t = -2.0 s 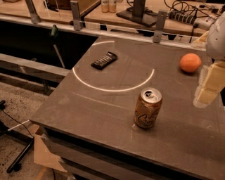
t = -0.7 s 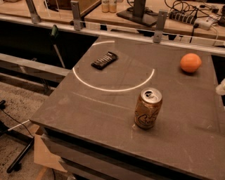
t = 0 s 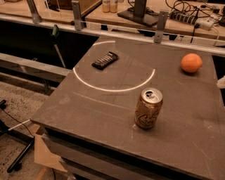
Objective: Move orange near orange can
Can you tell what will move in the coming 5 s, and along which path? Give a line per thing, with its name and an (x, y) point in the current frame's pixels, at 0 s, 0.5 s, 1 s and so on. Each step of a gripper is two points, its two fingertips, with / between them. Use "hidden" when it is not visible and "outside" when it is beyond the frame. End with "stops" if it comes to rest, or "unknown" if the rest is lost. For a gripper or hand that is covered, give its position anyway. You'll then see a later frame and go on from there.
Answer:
orange fruit: (191, 63) (191, 63) (191, 63) (191, 63) (191, 63) (191, 63) (191, 63) (190, 64) (191, 67) (191, 71) (192, 73)
robot gripper with yellow fingers: (218, 84)/(224, 56) (215, 79)/(224, 55) (211, 74)/(224, 53) (204, 72)/(224, 52) (197, 75)/(221, 55) (190, 77)/(212, 58) (185, 78)/(197, 60) (186, 75)/(195, 64) (190, 76)/(197, 65) (194, 77)/(198, 67) (196, 79)/(199, 69)

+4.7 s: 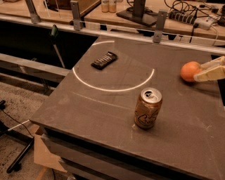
orange fruit: (192, 72) (192, 74) (192, 76) (190, 76) (191, 74) (191, 75) (189, 75) (188, 75) (191, 74) (191, 77) (183, 88)
robot gripper with yellow fingers: (195, 78)/(199, 68) (196, 80)/(199, 69) (197, 82)/(199, 71) (200, 87)/(202, 68) (200, 92)/(203, 64) (194, 91)/(196, 65) (187, 87)/(191, 67) (183, 83)/(189, 67) (186, 83)/(191, 66) (188, 88)/(191, 68) (180, 100)/(180, 79)

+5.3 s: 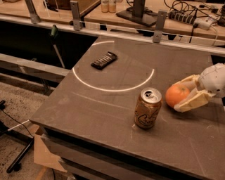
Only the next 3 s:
orange fruit: (178, 96) (176, 99) (176, 101) (176, 101) (175, 99) (177, 98) (176, 99)
robot gripper with yellow fingers: (176, 109)/(173, 87) (173, 112)/(173, 89) (172, 116)/(174, 91) (177, 121)/(176, 90) (189, 126)/(181, 84) (203, 118)/(199, 75) (215, 111)/(218, 67)

